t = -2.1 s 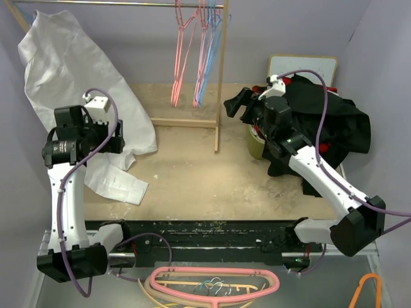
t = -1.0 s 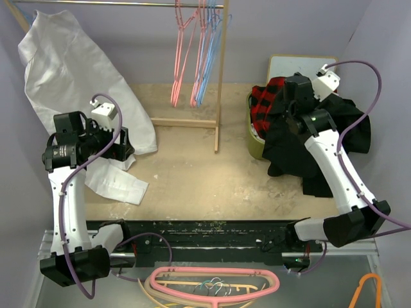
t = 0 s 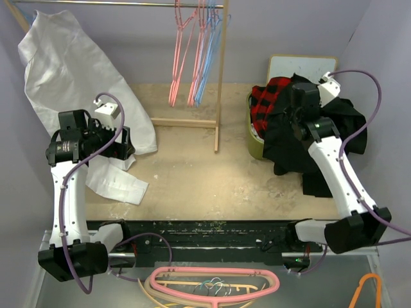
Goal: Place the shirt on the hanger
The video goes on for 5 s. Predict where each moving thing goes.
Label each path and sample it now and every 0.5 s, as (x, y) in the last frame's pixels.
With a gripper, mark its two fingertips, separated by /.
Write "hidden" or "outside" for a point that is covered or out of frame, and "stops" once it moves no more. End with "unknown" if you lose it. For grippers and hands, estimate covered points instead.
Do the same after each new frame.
black button-up shirt: (312, 131) (278, 129) (233, 143) (190, 176) (190, 173) (195, 188) stops
robot's left gripper: (112, 143)/(134, 149) (113, 143)/(135, 149) (113, 143)/(135, 149) (106, 137)/(129, 142) (118, 140)/(136, 149) (119, 152)/(137, 158) (131, 139)/(146, 141) (143, 156)/(153, 157) (149, 156)/(149, 156) (144, 174)/(144, 174) (143, 173)/(143, 173)
robot's right gripper: (296, 106)/(296, 106) (277, 84)/(277, 84) (228, 115)/(228, 115) (181, 150)/(181, 150) (187, 161)/(187, 160) (203, 192)/(206, 178) (196, 160)/(206, 148) (191, 164)/(198, 152) (189, 158)/(199, 148) (181, 143)/(197, 138) (171, 162)/(186, 154)

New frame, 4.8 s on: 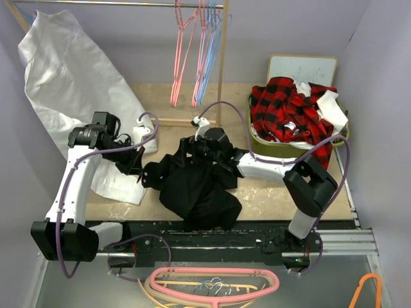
black button-up shirt: (194, 189) (193, 190) (195, 185) (170, 159) (176, 189) (175, 190) (175, 191) (175, 191) (175, 191) (175, 191) (174, 186)
robot's left gripper: (143, 173)/(143, 173) (143, 170)/(143, 170) (137, 162)/(137, 162) (102, 104)/(102, 104) (140, 169)/(140, 169) (144, 163)/(144, 164) (135, 147)/(148, 164) (145, 156)/(155, 160) (152, 164)/(158, 166) (158, 172)/(158, 172) (153, 148)/(153, 148)
robot's right gripper: (172, 158)/(187, 152) (170, 166)/(183, 159) (182, 155)/(182, 155) (177, 132)/(177, 132) (192, 188)/(203, 177) (181, 155)/(195, 143) (178, 157)/(187, 143) (183, 178)/(188, 168) (186, 190)/(191, 181) (186, 191)/(191, 180) (184, 173)/(192, 156)

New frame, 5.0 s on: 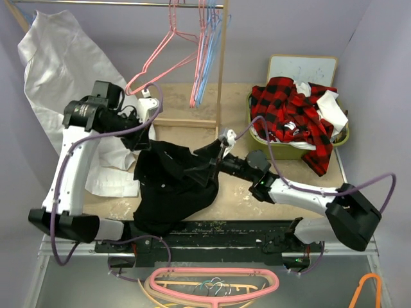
black button-up shirt: (174, 185) (174, 185) (174, 185) (173, 179) (163, 168) (153, 143) (170, 171) (171, 175) (166, 177) (167, 178) (174, 175)
robot's left gripper: (151, 147)/(152, 147) (150, 154)/(150, 154) (151, 155)/(151, 155) (147, 147)/(147, 147) (117, 118)/(117, 118) (62, 60)/(63, 60) (149, 138)/(149, 138) (148, 150)/(148, 151) (140, 142)/(140, 142) (143, 144)/(144, 145) (146, 147)/(157, 165)
robot's right gripper: (185, 170)/(193, 152) (188, 156)/(197, 144) (183, 161)/(190, 151) (189, 143)/(189, 143) (184, 134)/(184, 134) (183, 54)/(183, 54) (195, 154)/(195, 154) (178, 172)/(192, 155) (170, 150)/(178, 124) (162, 152)/(162, 149) (202, 155)/(202, 155)

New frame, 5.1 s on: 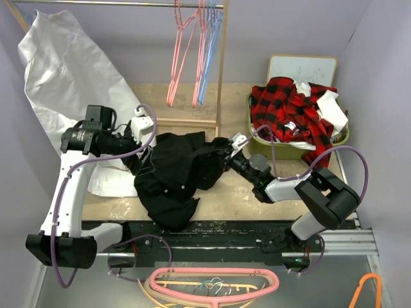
black button-up shirt: (178, 174) (179, 174) (177, 170) (162, 154) (145, 152) (158, 180) (160, 184) (160, 184) (159, 182) (156, 163) (164, 135)
robot's left gripper: (144, 150)/(155, 169) (142, 157)/(152, 173) (151, 170)/(151, 170) (120, 118)/(120, 119) (118, 122)/(118, 123) (131, 177)/(134, 182) (152, 144)/(156, 160) (163, 152)/(166, 163) (162, 165)/(162, 165) (136, 126)/(136, 126) (94, 81)/(94, 81)
robot's right gripper: (211, 151)/(211, 151) (216, 144)/(216, 144) (215, 146)/(215, 146) (208, 130)/(208, 130) (187, 139)/(187, 139) (201, 192)/(201, 191) (201, 195)/(201, 195) (201, 194)/(201, 194) (201, 193)/(201, 193) (191, 154)/(191, 154) (195, 73)/(195, 72)

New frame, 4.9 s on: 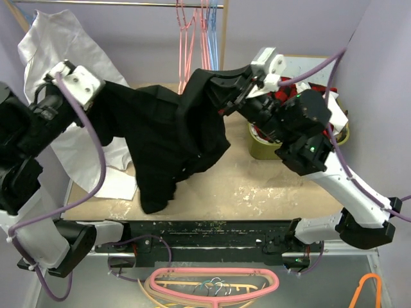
black button-up shirt: (164, 132) (169, 158) (173, 173) (175, 168) (175, 168) (177, 168) stops
robot's left gripper: (96, 81)/(96, 81) (125, 125)/(125, 126) (130, 126)/(130, 126) (129, 127)/(131, 128) (125, 133)/(146, 148) (160, 149)/(176, 160) (168, 153)/(174, 158) (166, 149)/(166, 149) (167, 154)/(167, 154) (166, 155)/(166, 156) (164, 156)/(164, 156)
robot's right gripper: (194, 71)/(194, 71) (183, 157)/(183, 157) (185, 157)/(185, 157) (196, 143)/(196, 143) (196, 141)/(196, 141) (196, 138)/(196, 138) (195, 137)/(196, 137) (192, 139)/(207, 138) (214, 146)/(228, 135) (223, 64)/(231, 64) (216, 72)/(221, 71)

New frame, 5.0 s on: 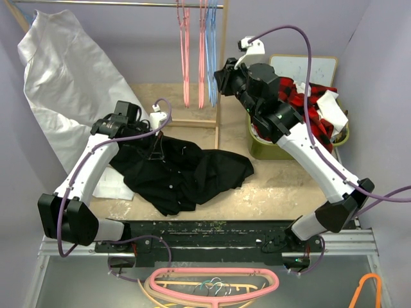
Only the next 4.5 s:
blue wire hanger: (215, 56) (218, 56) (224, 55) (233, 90) (234, 150) (228, 169) (209, 160) (186, 155) (176, 155) (175, 158)
robot's left gripper: (164, 157)/(164, 157) (163, 156)/(164, 156) (163, 156)/(164, 156) (164, 158)/(164, 158) (167, 155)/(167, 155) (166, 153)/(166, 153) (166, 155)/(166, 155) (164, 156)/(164, 156) (142, 144)/(151, 162) (152, 126)/(153, 143)
robot's right gripper: (216, 72)/(221, 71) (217, 71)/(224, 71) (224, 67)/(225, 67) (242, 83)/(242, 83) (254, 169)/(254, 169) (248, 189)/(248, 189) (226, 174)/(226, 174) (201, 168)/(202, 168) (193, 166)/(193, 166) (193, 169)/(193, 169)

